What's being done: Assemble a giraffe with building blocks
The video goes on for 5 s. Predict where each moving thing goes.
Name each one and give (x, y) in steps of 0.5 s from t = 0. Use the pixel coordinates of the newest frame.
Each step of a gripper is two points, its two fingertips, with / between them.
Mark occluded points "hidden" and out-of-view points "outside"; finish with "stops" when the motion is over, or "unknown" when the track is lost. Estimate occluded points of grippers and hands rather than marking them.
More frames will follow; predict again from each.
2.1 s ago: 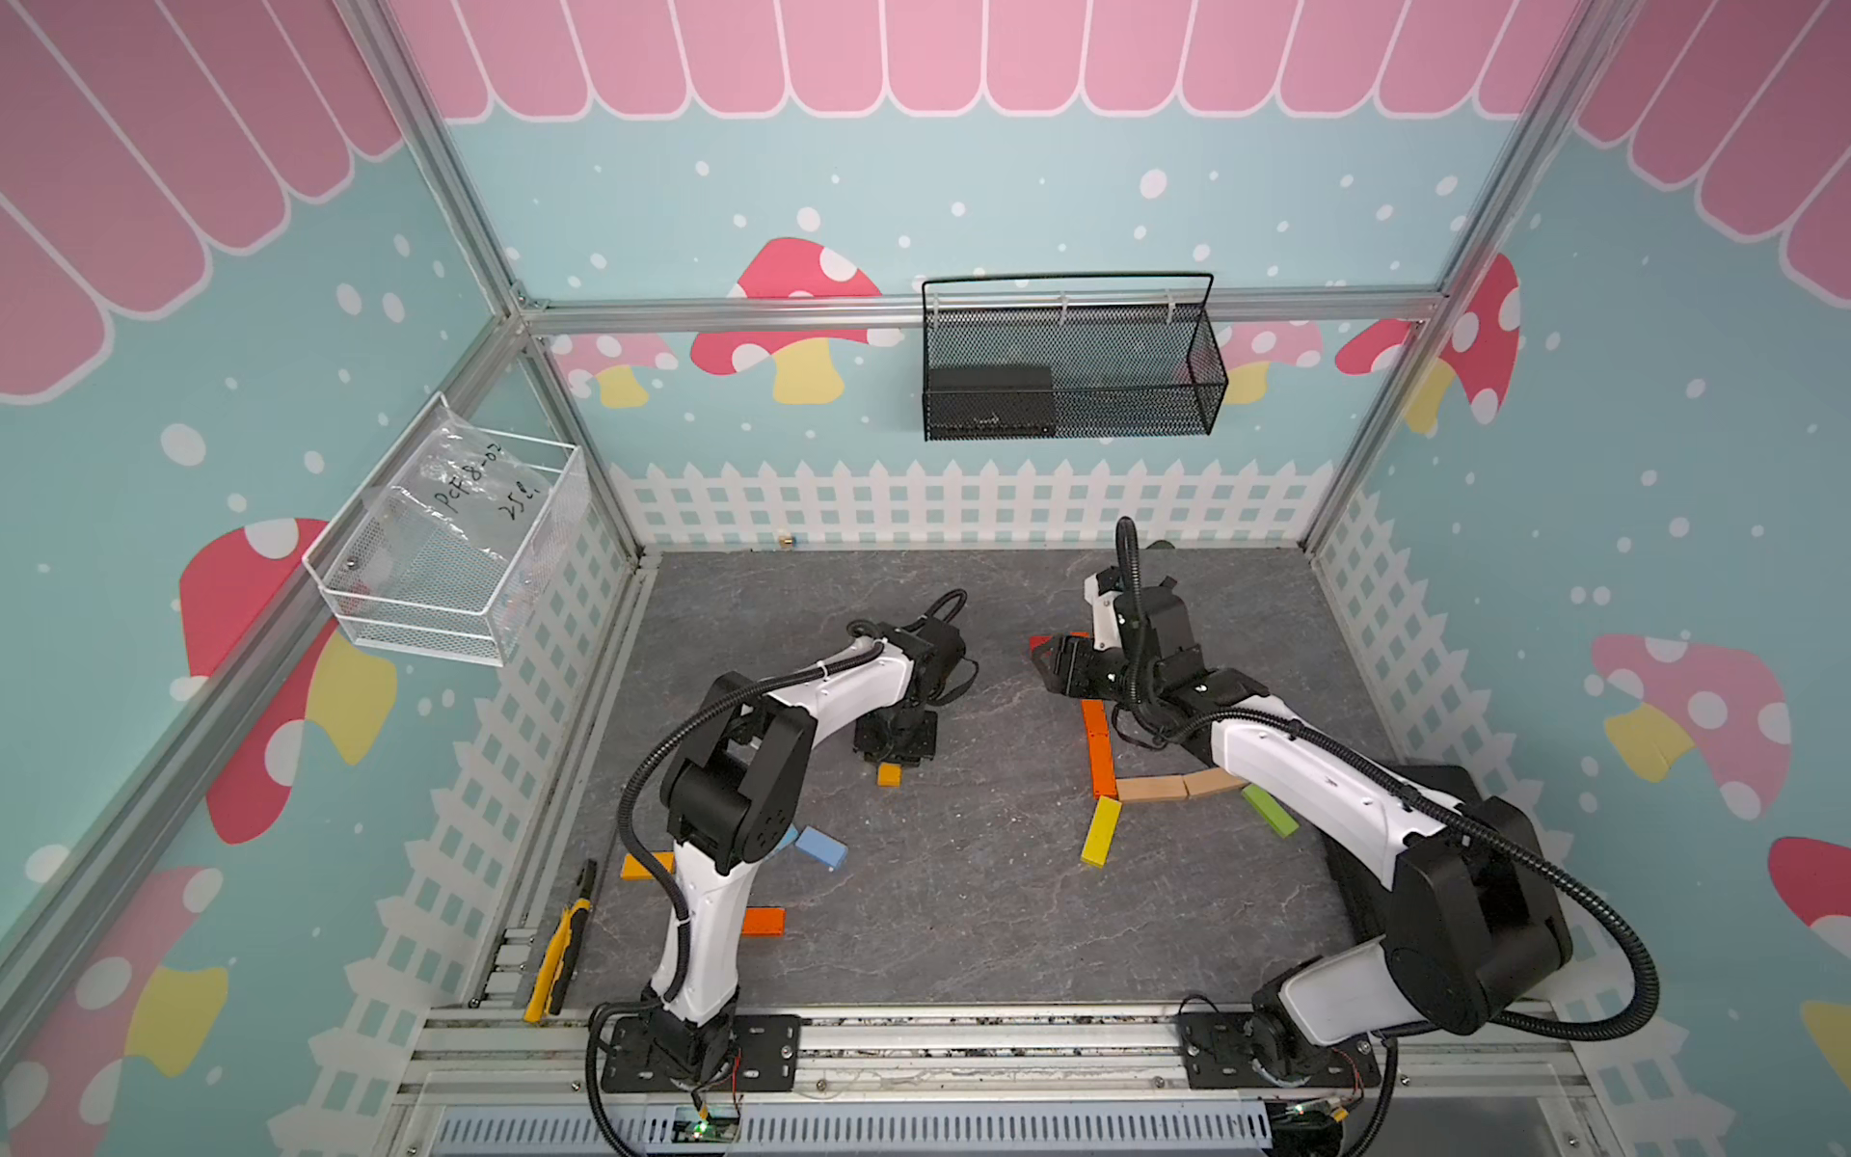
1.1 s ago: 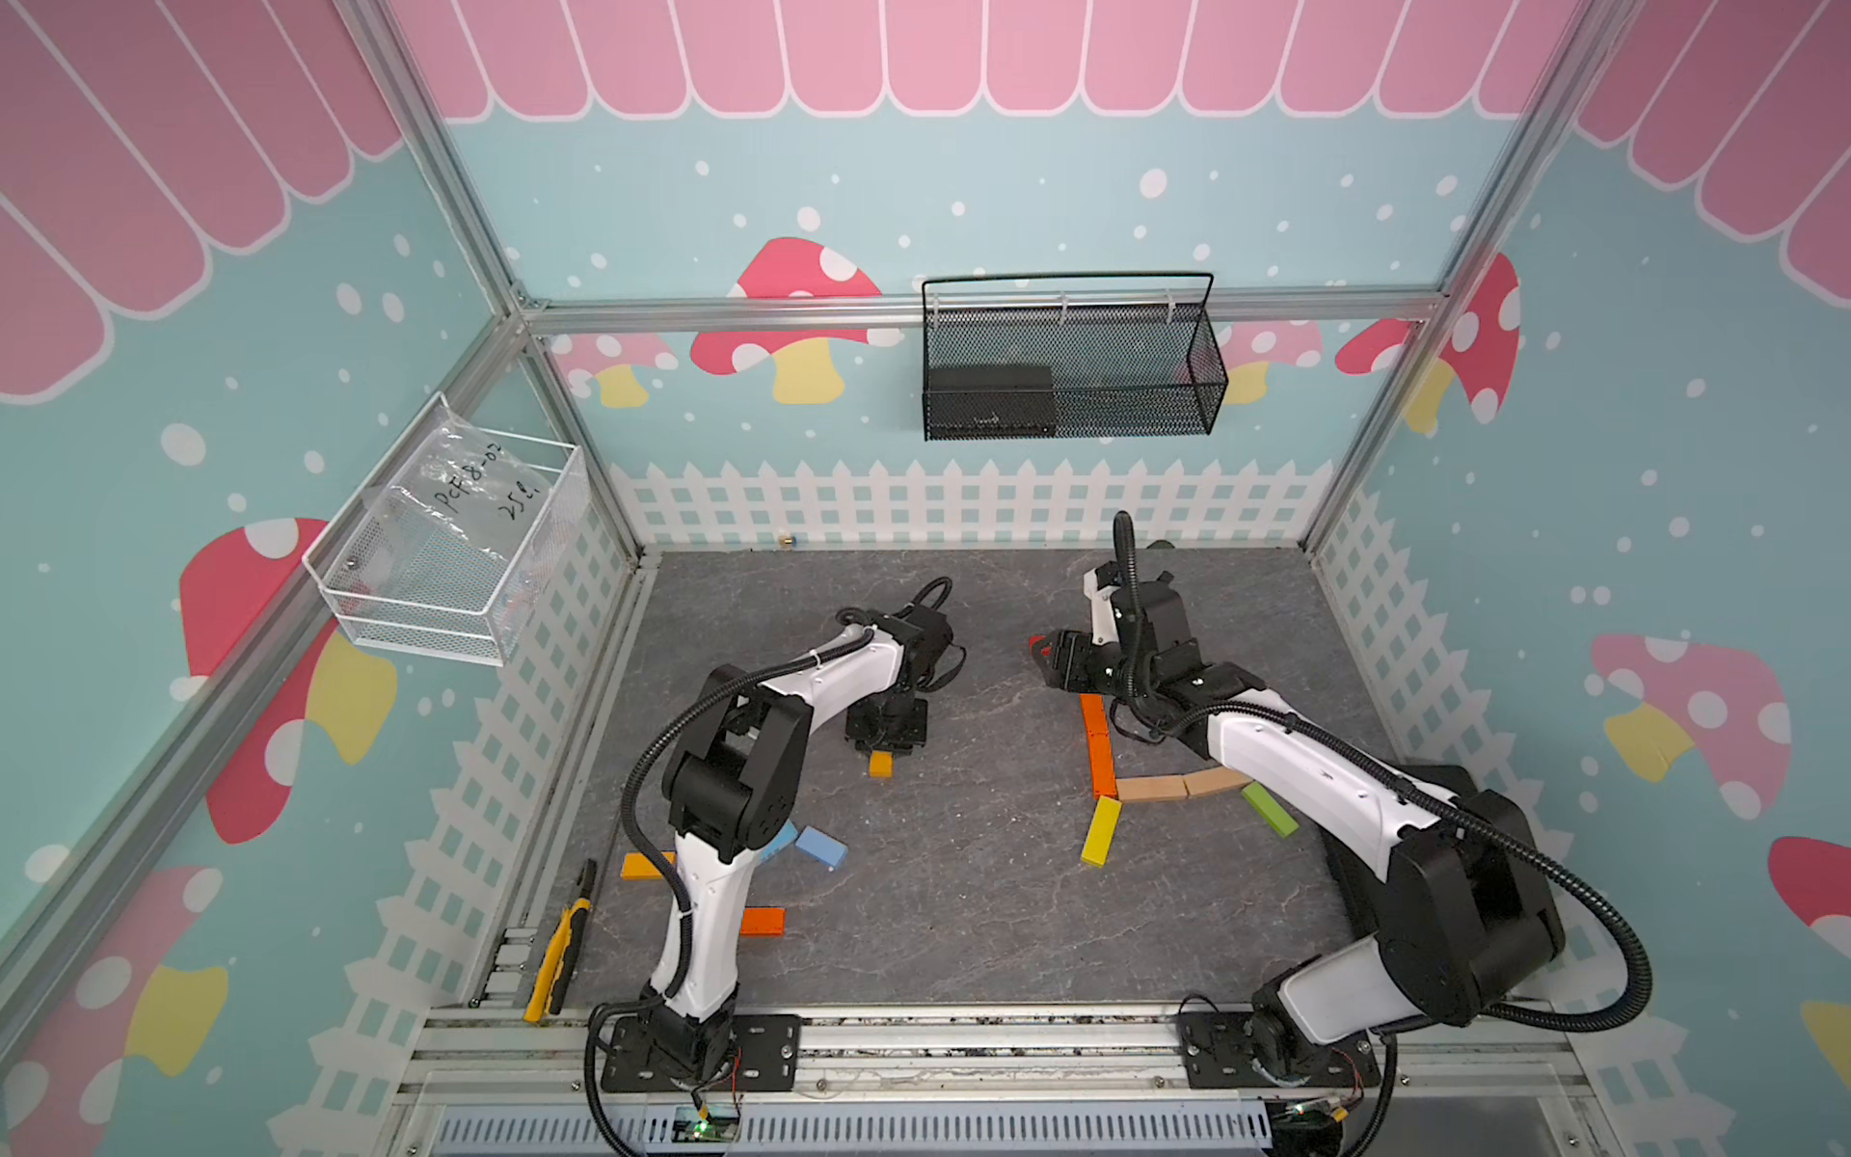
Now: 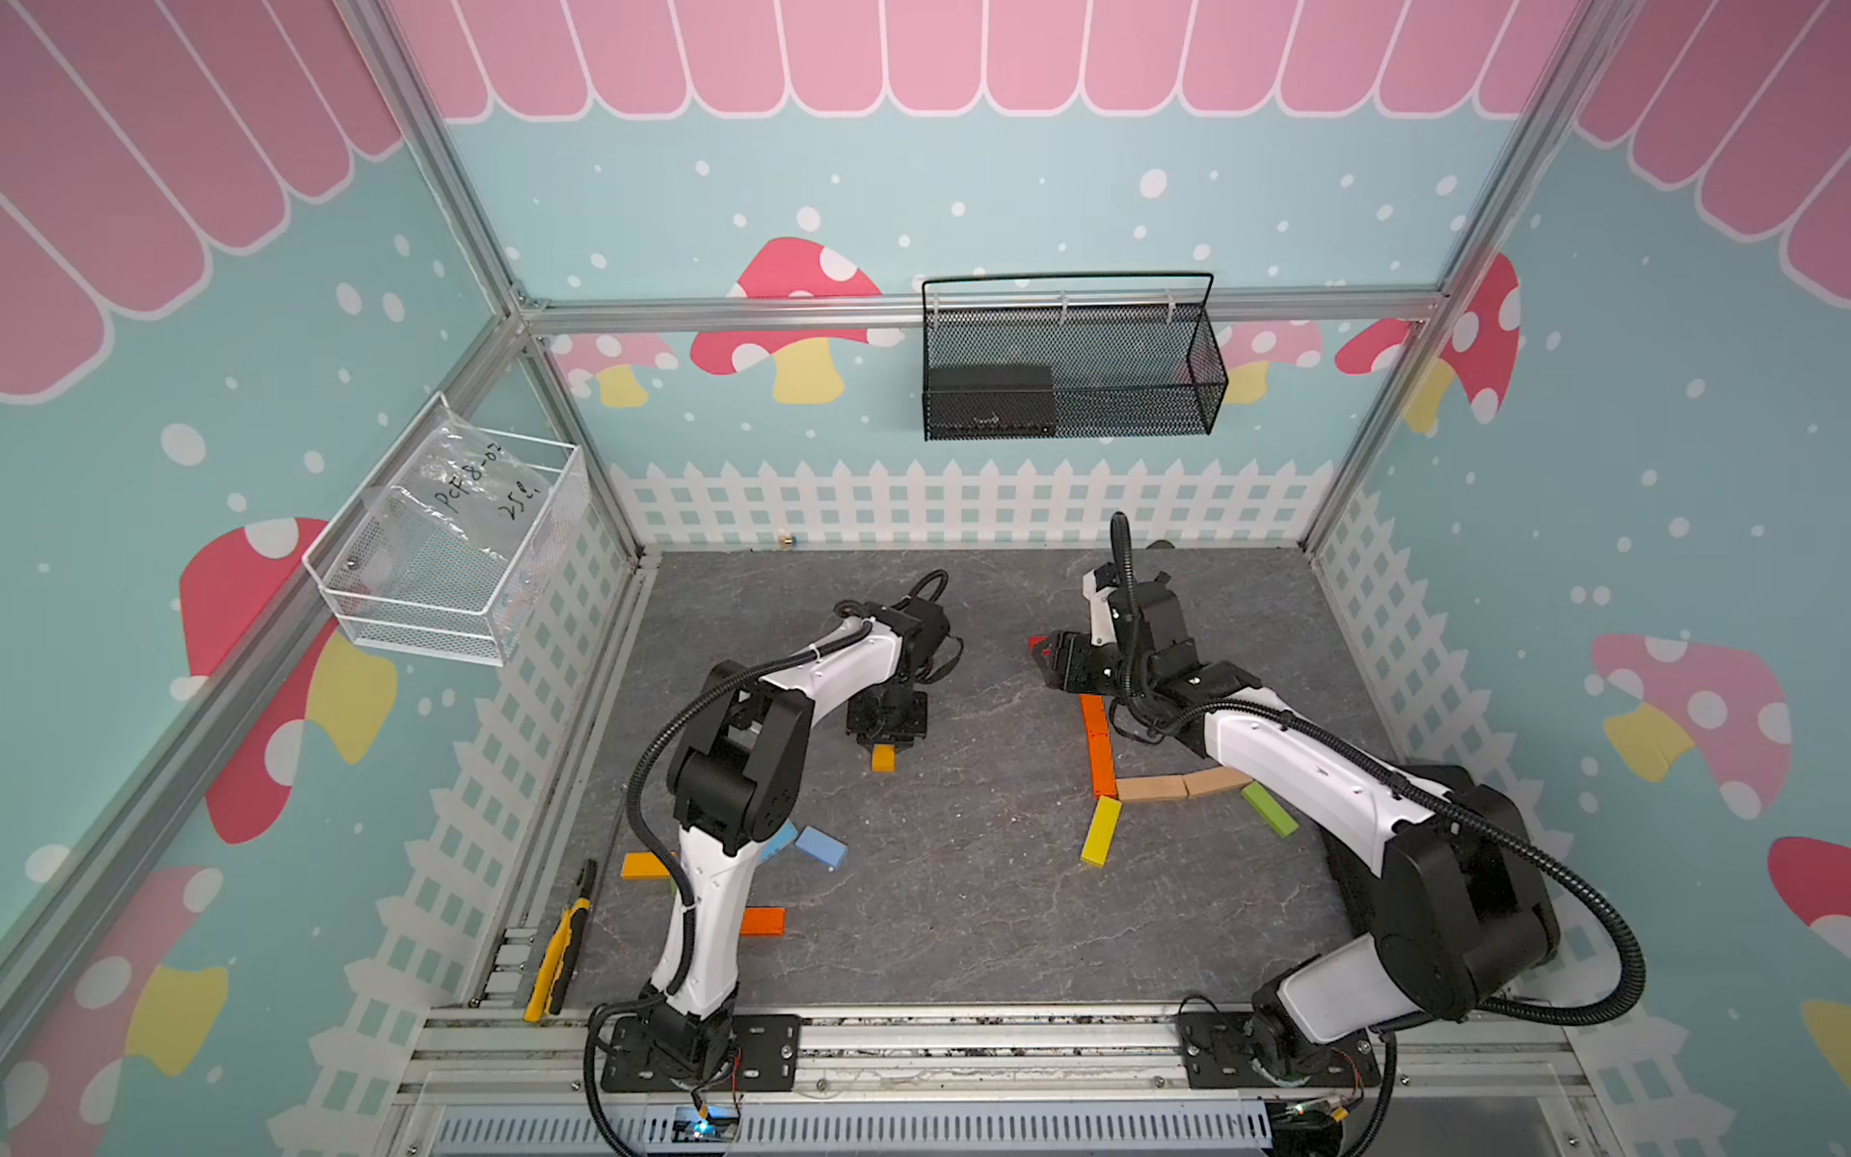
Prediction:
robot's left gripper: (877, 747)/(896, 748) (877, 744)/(896, 745) (876, 742)/(895, 743) (869, 740)/(902, 741) (828, 687)/(876, 686) (681, 833)/(737, 815) (680, 879)/(732, 850) (704, 839)/(747, 801) (689, 811)/(731, 769) (709, 808)/(747, 767) (738, 777)/(772, 740)
robot's right gripper: (1036, 649)/(1075, 653) (1036, 649)/(1076, 653) (1035, 646)/(1075, 650) (1035, 647)/(1075, 651) (1034, 651)/(1075, 655) (938, 736)/(979, 722) (893, 822)/(930, 795) (834, 851)/(869, 813) (814, 852)/(850, 811) (806, 857)/(836, 823) (813, 837)/(835, 818)

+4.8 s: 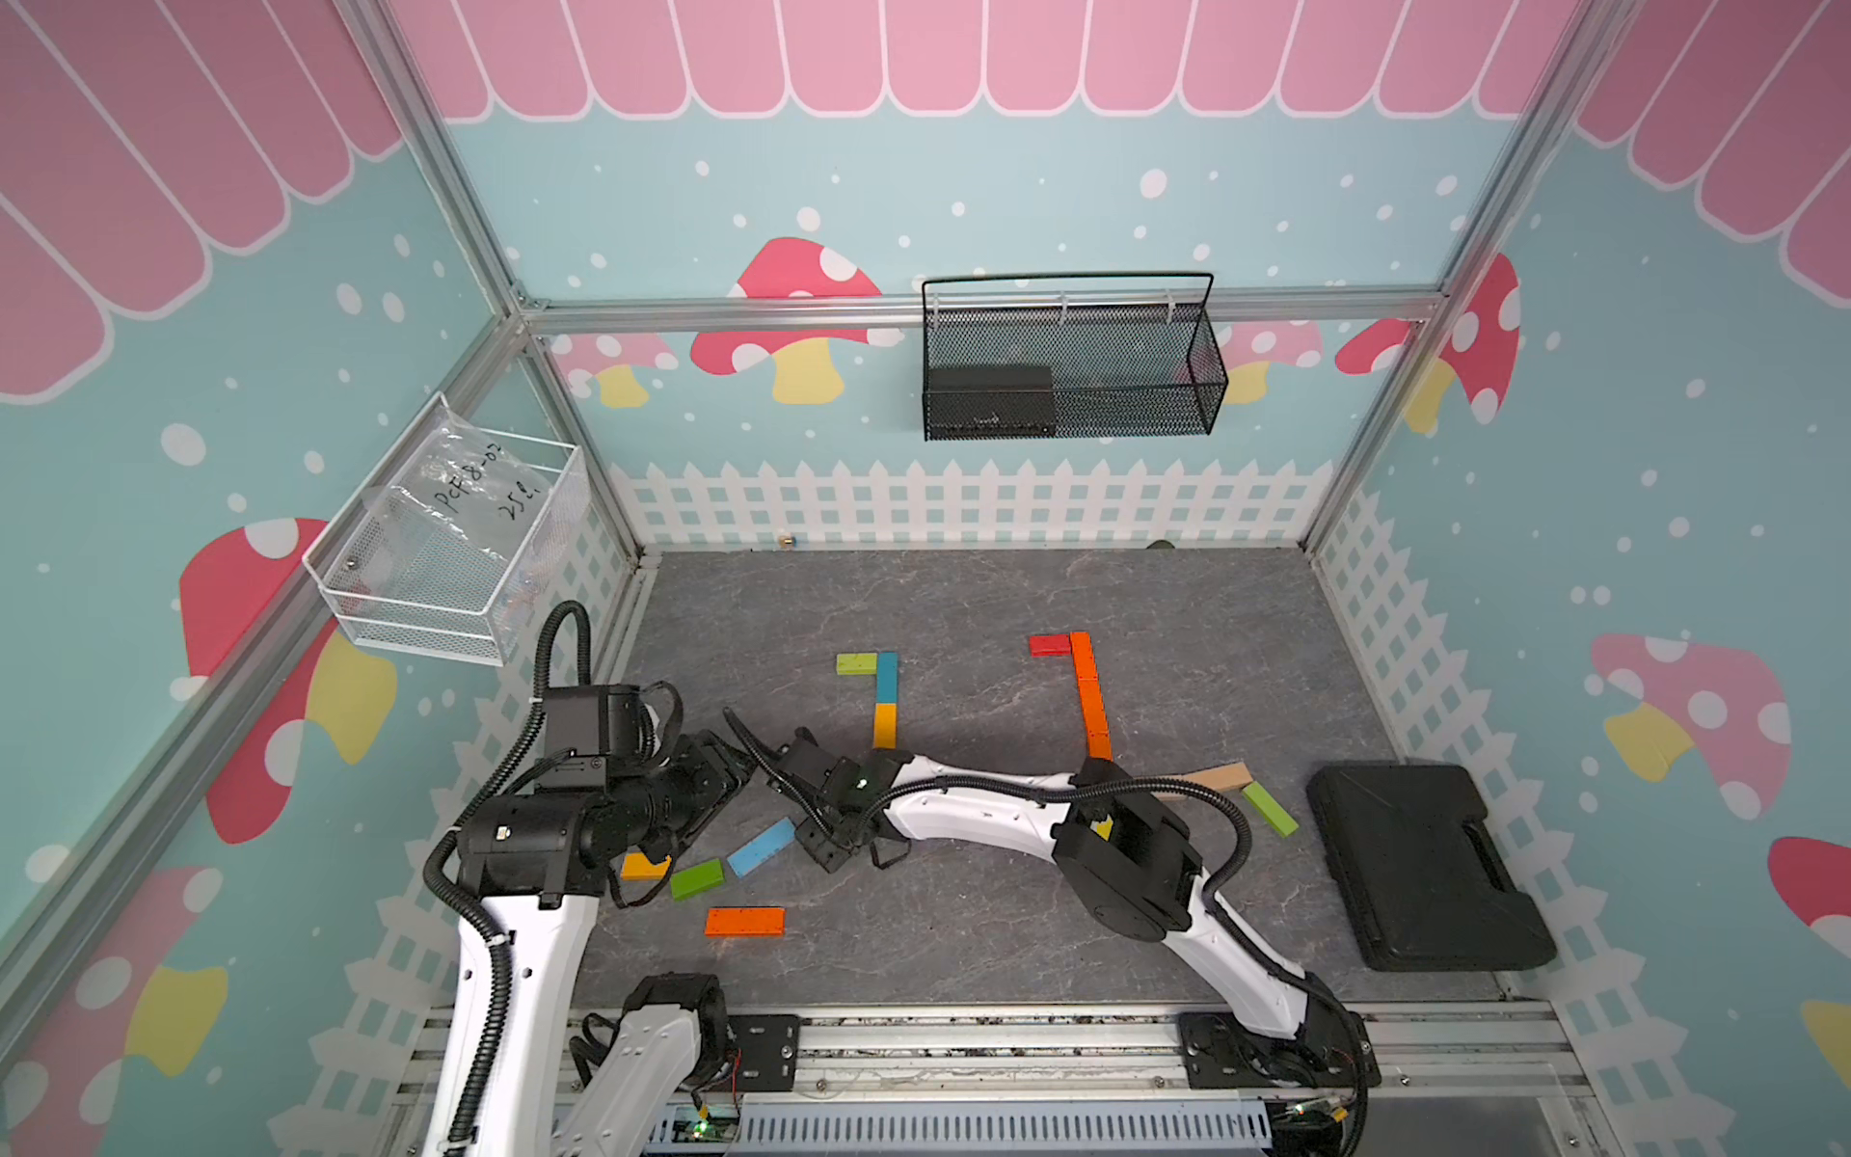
short pale blue block: hidden (830, 850) (844, 845) (876, 836) hidden (882, 804) stops
robot's left gripper: (718, 802)/(755, 762) (745, 766)/(777, 731) (739, 744)/(771, 712) stops
robot's right gripper: (816, 845)/(842, 820) (813, 837)/(832, 823) (833, 825)/(855, 818) (873, 814)/(895, 813) (882, 784)/(904, 785) (867, 780)/(889, 781) (870, 779)/(895, 782) (872, 768)/(896, 771) stops

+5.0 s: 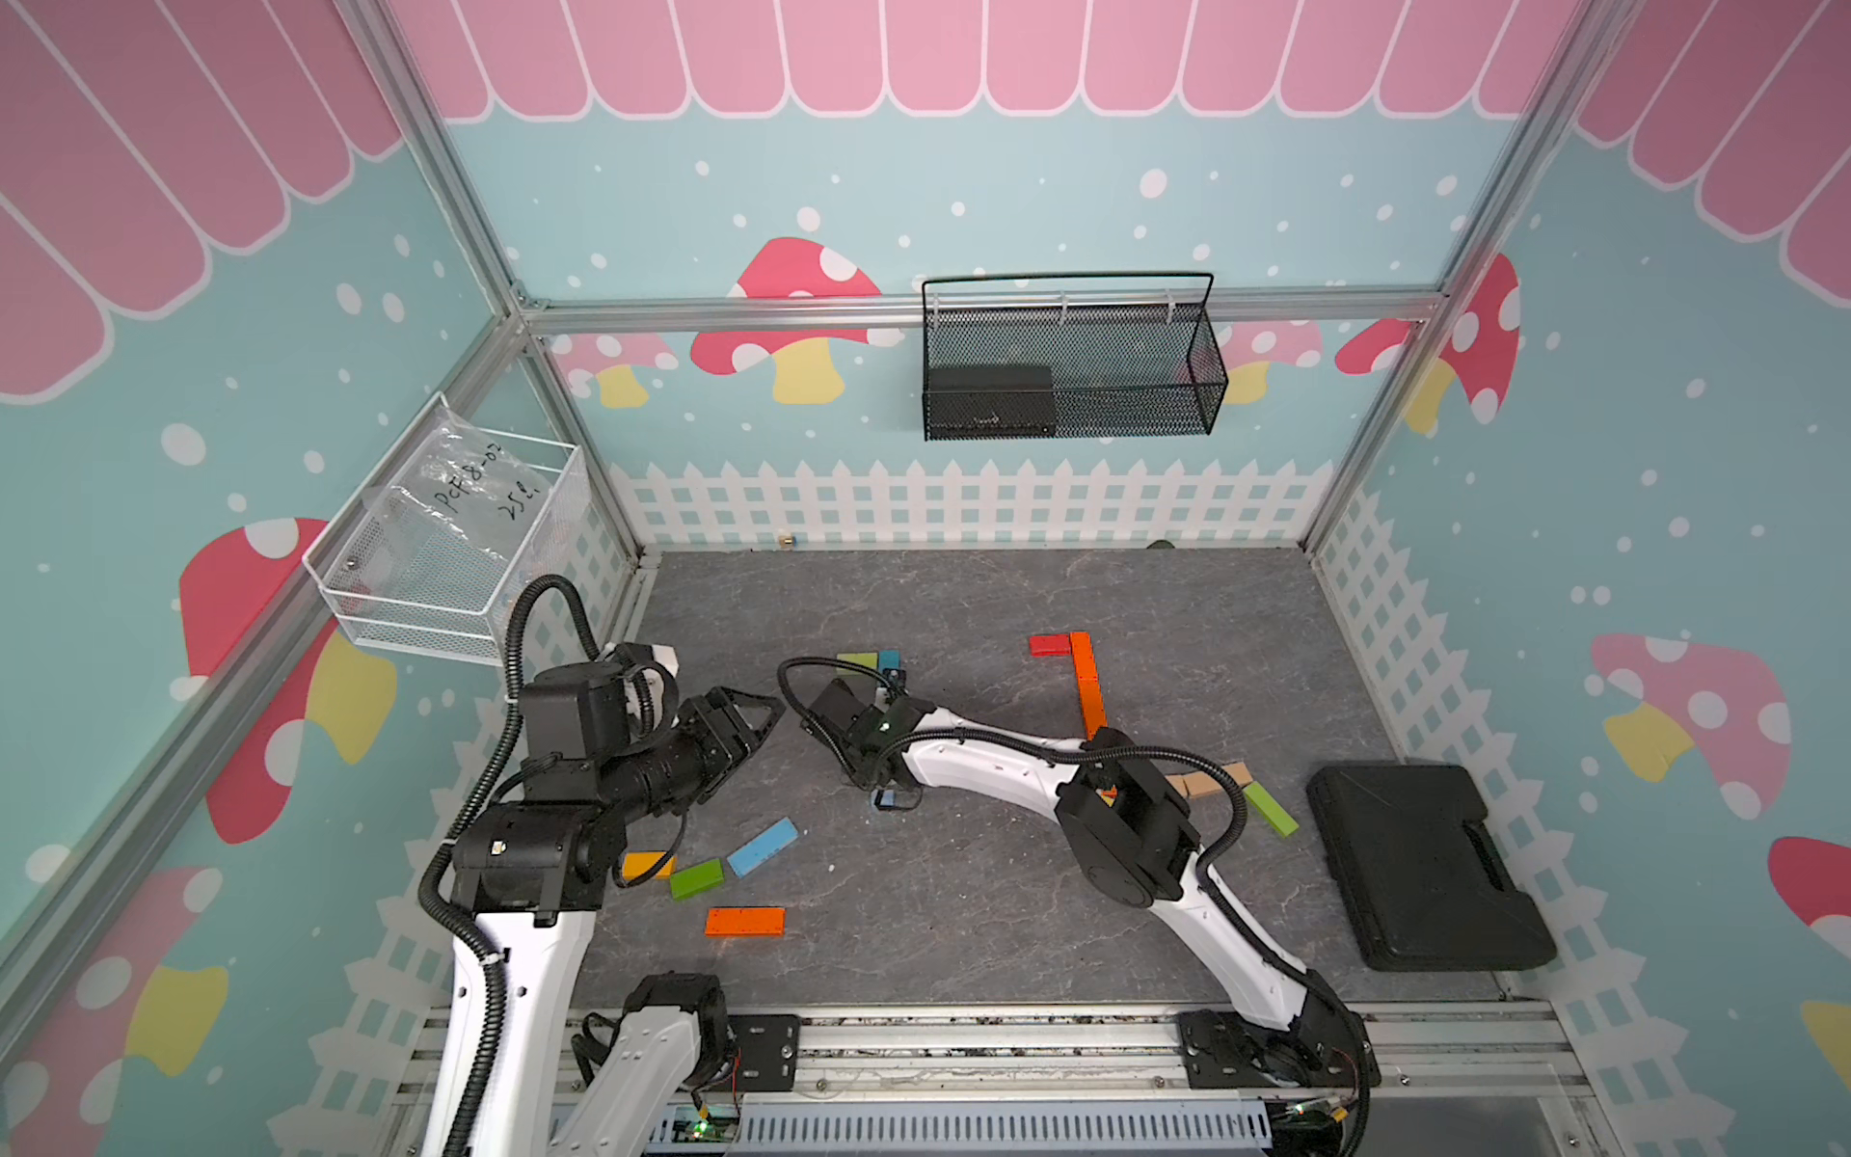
robot's left gripper: (751, 738)/(781, 706) (744, 747)/(777, 715) (729, 789)/(771, 754) (719, 836)/(763, 789) stops
robot's right gripper: (866, 759)/(903, 763) (859, 712)/(907, 716) (892, 738)/(939, 740) (891, 761)/(934, 760) (869, 781)/(910, 780) (861, 777)/(897, 776) (867, 775)/(893, 775) stops

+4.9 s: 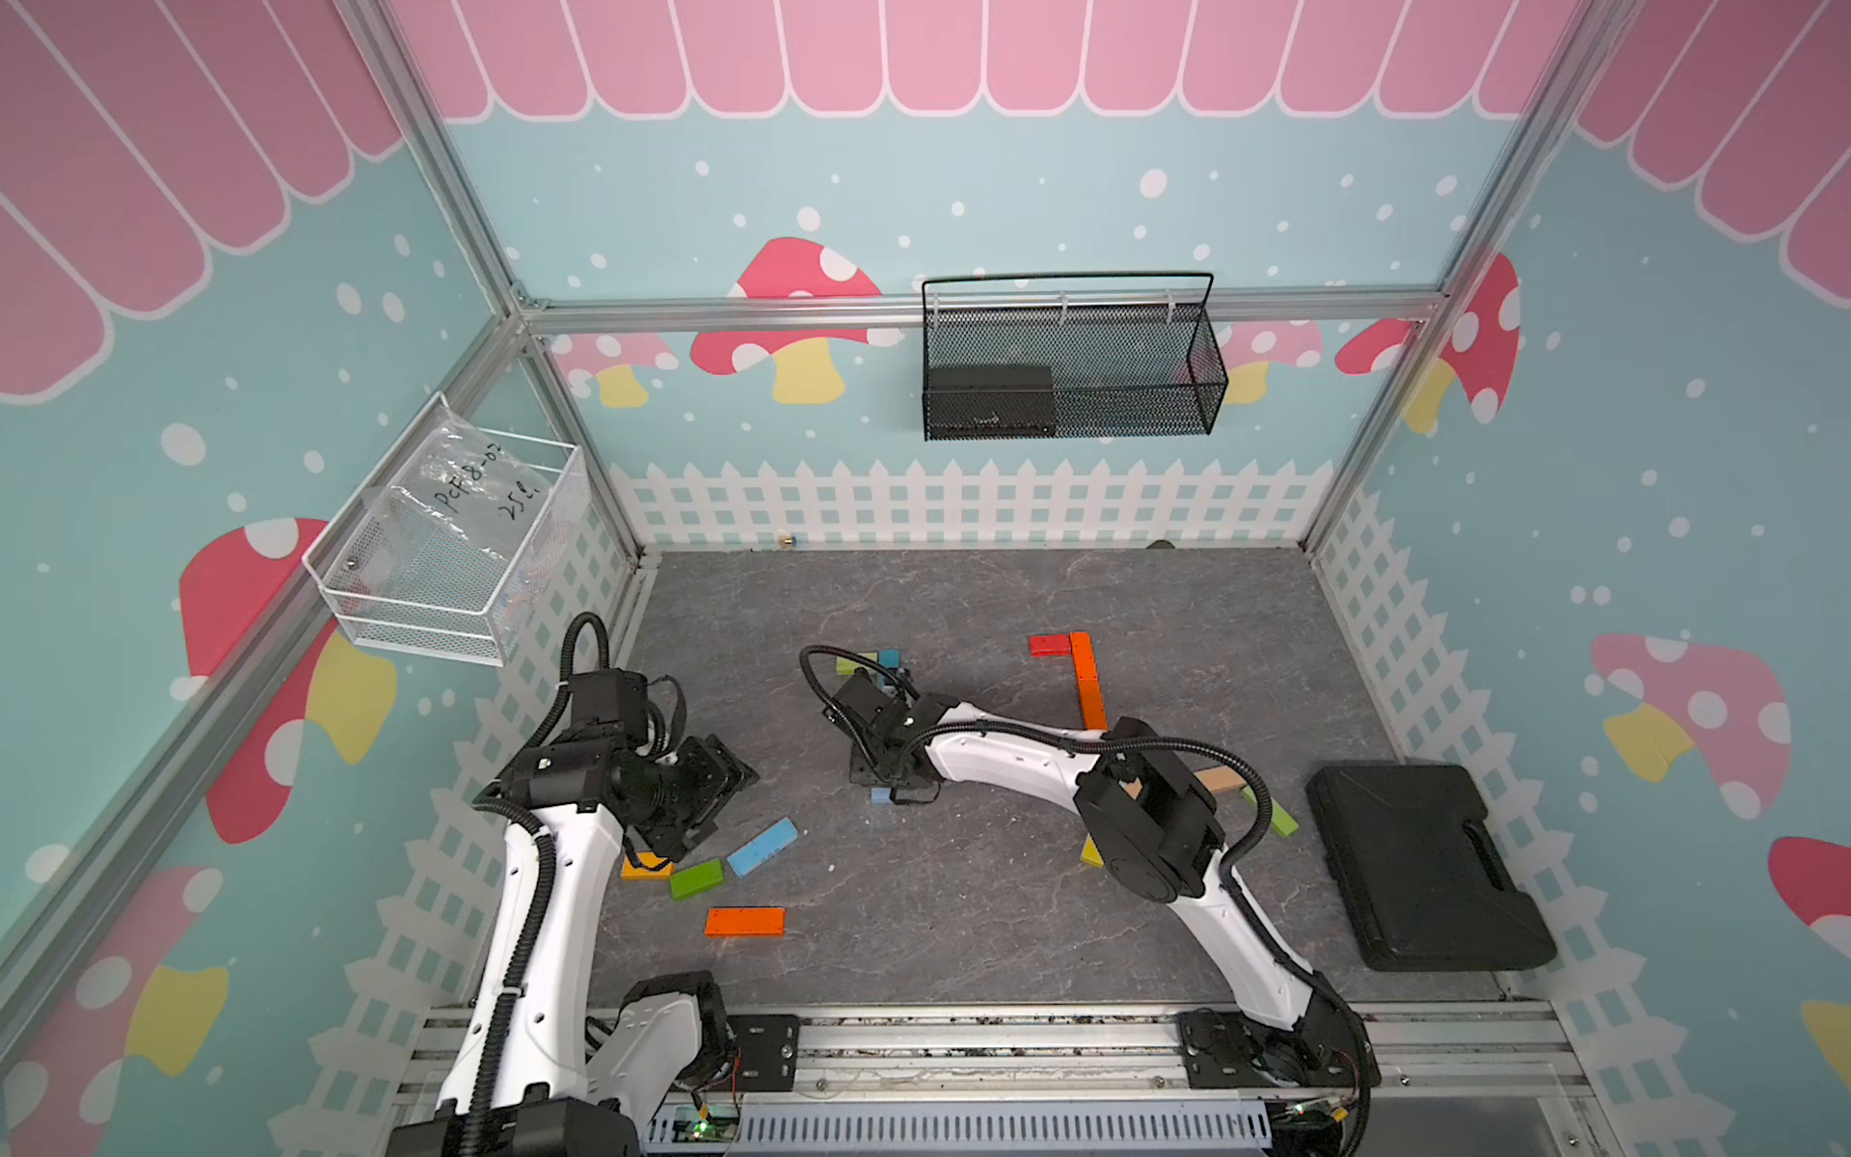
long orange block: (746, 920) (746, 920) (746, 920) (746, 920) (746, 920) (746, 921) (757, 923) (861, 864) (927, 815) (929, 799) (931, 787)
robot's left gripper: (716, 823)/(755, 776) (716, 823)/(755, 777) (686, 856)/(736, 804) (663, 852)/(709, 792) (646, 818)/(684, 750) (665, 811)/(700, 744) (665, 813)/(700, 745) (695, 821)/(731, 758) (770, 839)/(813, 789) (769, 828)/(811, 778) (759, 824)/(800, 773)
robot's right gripper: (873, 763)/(893, 765) (862, 759)/(900, 762) (898, 691)/(946, 686) (857, 801)/(879, 768) (772, 923)/(769, 877) (752, 933)/(749, 889) (738, 930)/(736, 906) (868, 895)/(865, 871) (967, 811)/(967, 791) (932, 798)/(933, 779) (923, 796)/(923, 777)

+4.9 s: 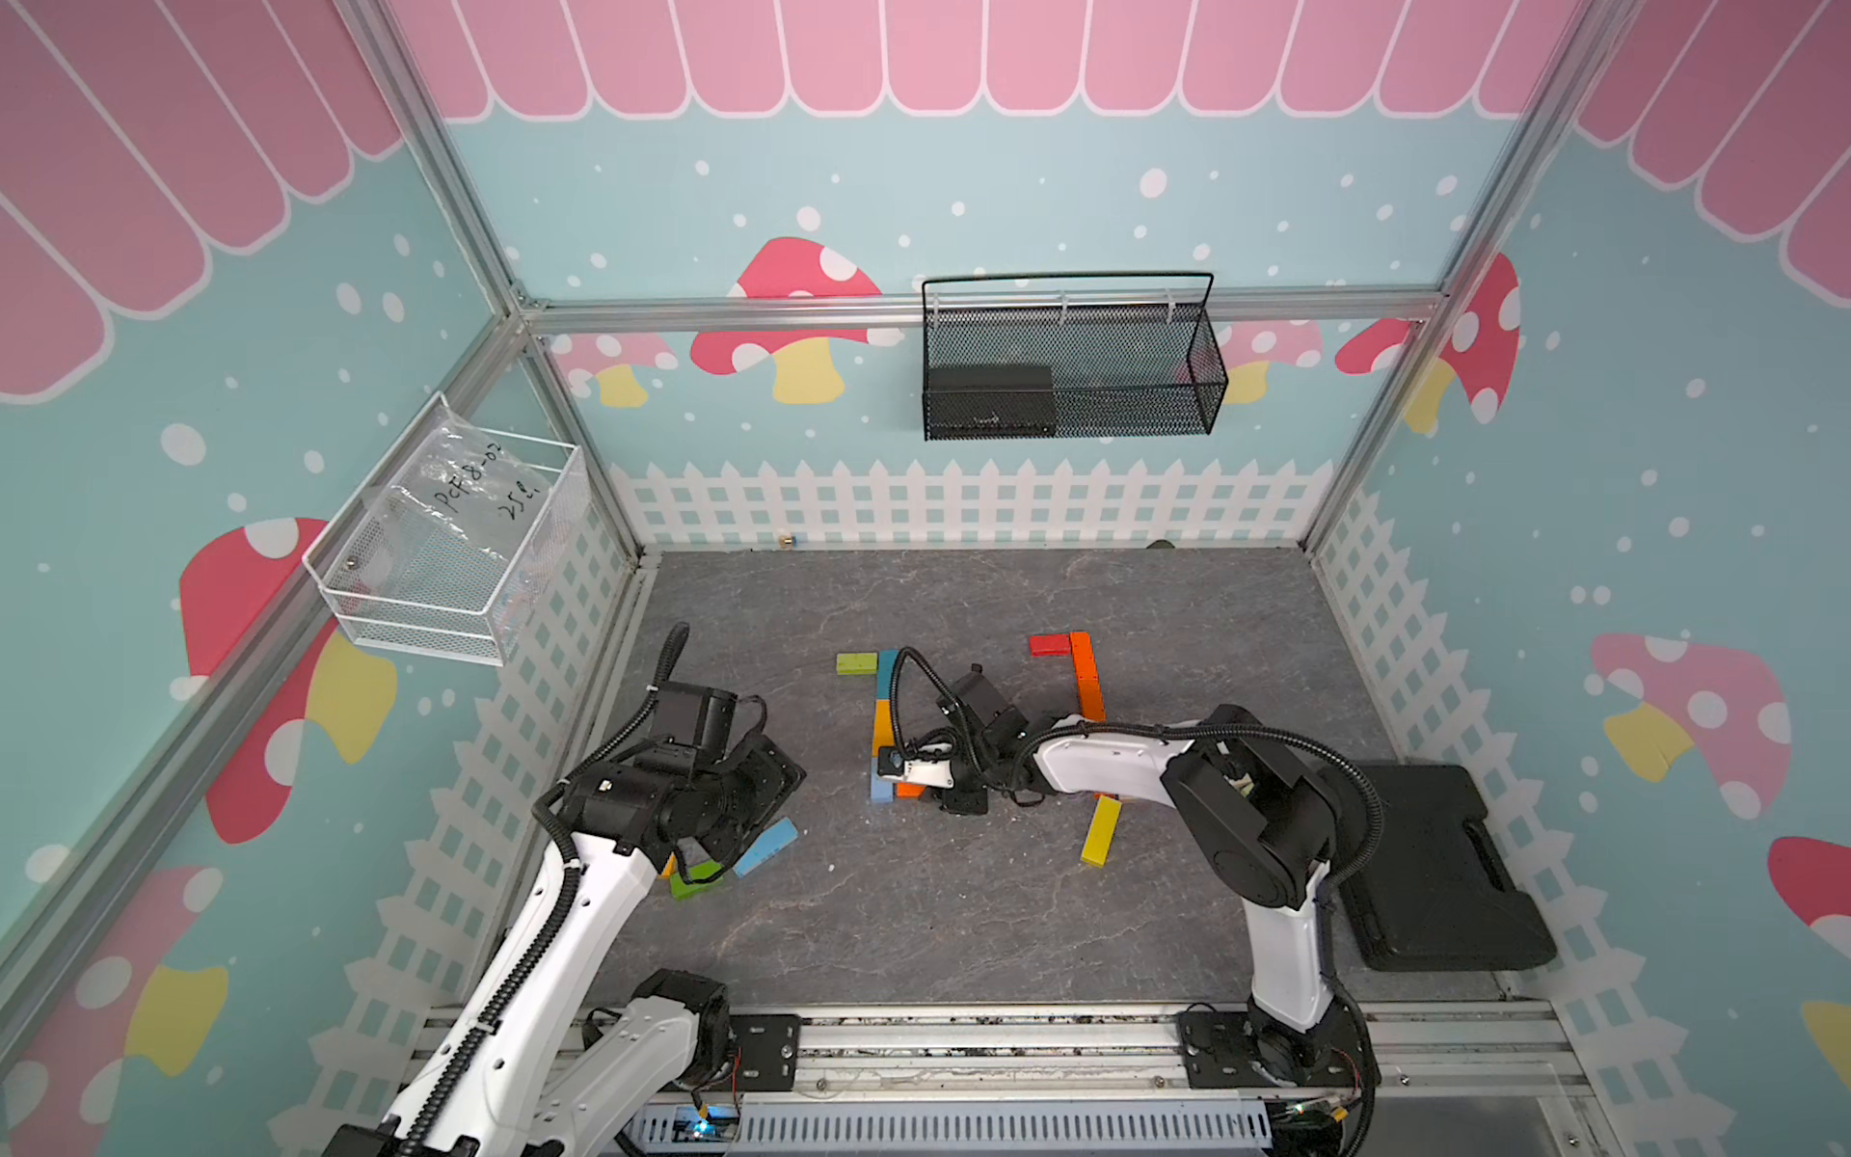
robot's left gripper: (761, 825)/(802, 774) (757, 824)/(797, 773) (756, 825)/(796, 773) (753, 826)/(794, 775) (748, 827)/(789, 775) (745, 827)/(786, 775) (744, 827)/(785, 775) (720, 785)/(760, 732) (700, 798)/(739, 742) stops
robot's right gripper: (923, 796)/(923, 776) (920, 798)/(920, 772) (921, 797)/(921, 775) (921, 797)/(921, 775) (920, 798)/(920, 775) (918, 798)/(919, 777) (917, 803)/(919, 766) (860, 808)/(852, 767) (797, 843)/(781, 806) (769, 859)/(752, 822) (777, 858)/(765, 831)

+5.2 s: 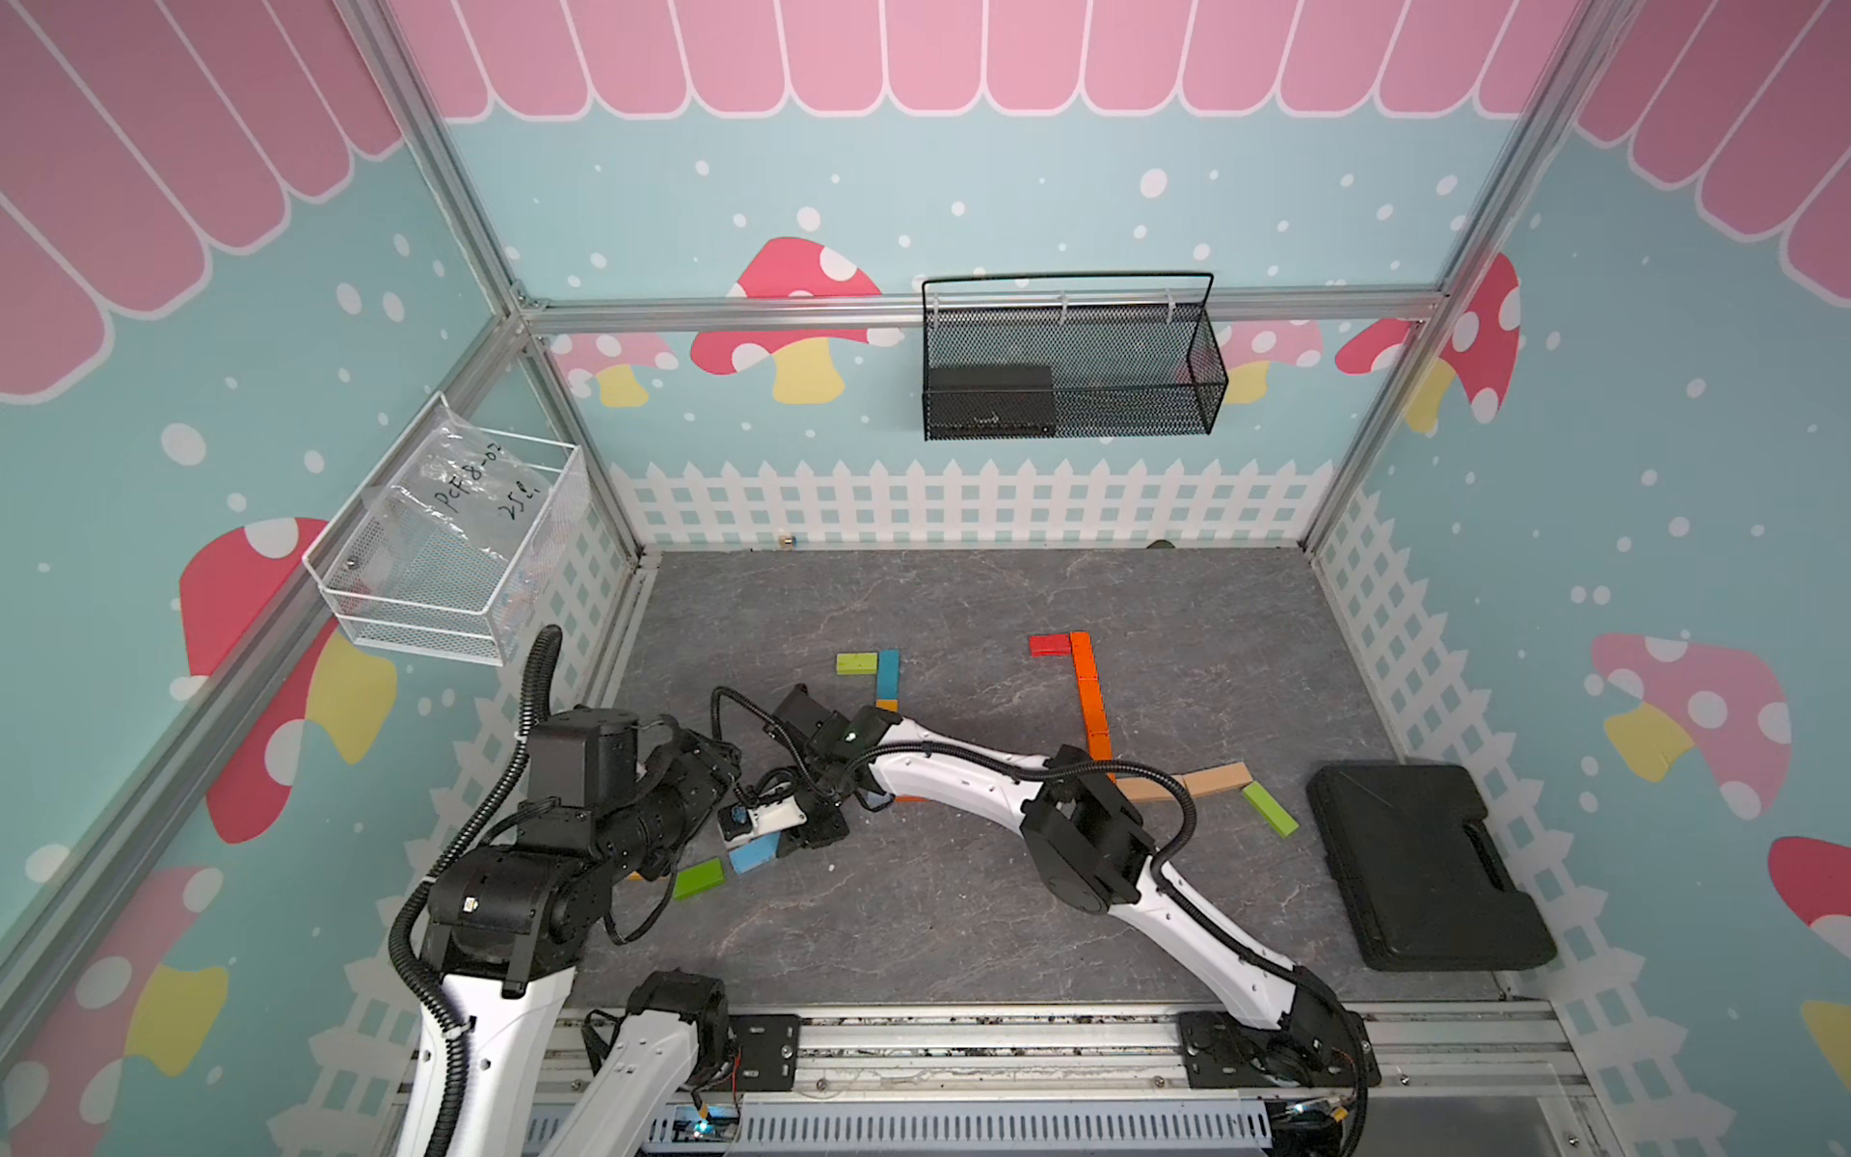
long sky blue block: (764, 845) (821, 850) (992, 781) (1003, 790) (997, 787) stops
robot's left gripper: (695, 807)/(736, 751) (697, 806)/(738, 750) (720, 804)/(759, 750) stops
robot's right gripper: (780, 851)/(773, 833) (837, 856)/(830, 836) (1004, 792)/(1004, 772) (1013, 803)/(1013, 785) (1007, 797)/(1008, 779) (1007, 797)/(1007, 778) (1003, 795)/(1003, 775) (1002, 796)/(1002, 775) (1000, 797)/(1000, 772) (1000, 801)/(1000, 763) (1005, 788)/(1005, 741)

